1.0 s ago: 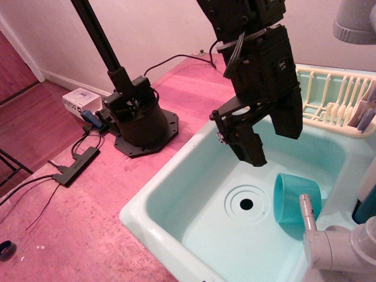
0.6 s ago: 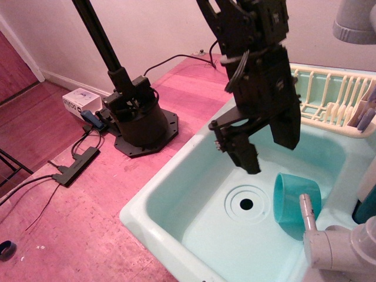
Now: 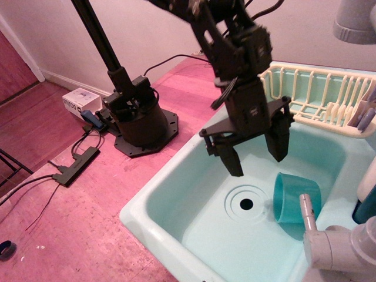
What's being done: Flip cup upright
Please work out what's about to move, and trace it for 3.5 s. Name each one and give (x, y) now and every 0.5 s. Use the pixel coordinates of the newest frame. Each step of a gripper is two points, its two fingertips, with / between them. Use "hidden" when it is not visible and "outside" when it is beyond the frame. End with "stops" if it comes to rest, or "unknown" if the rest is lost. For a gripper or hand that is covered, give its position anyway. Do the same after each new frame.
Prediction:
teal plastic cup: (297, 199) (286, 217) (283, 220) (283, 217) (283, 213) stops
black robot gripper: (237, 175)/(279, 160) (270, 205)/(315, 193) (281, 218)/(318, 209) (280, 184)/(302, 178) (279, 150)/(287, 148) (231, 139)/(254, 128) (213, 133)/(253, 111) (213, 133)/(253, 111)

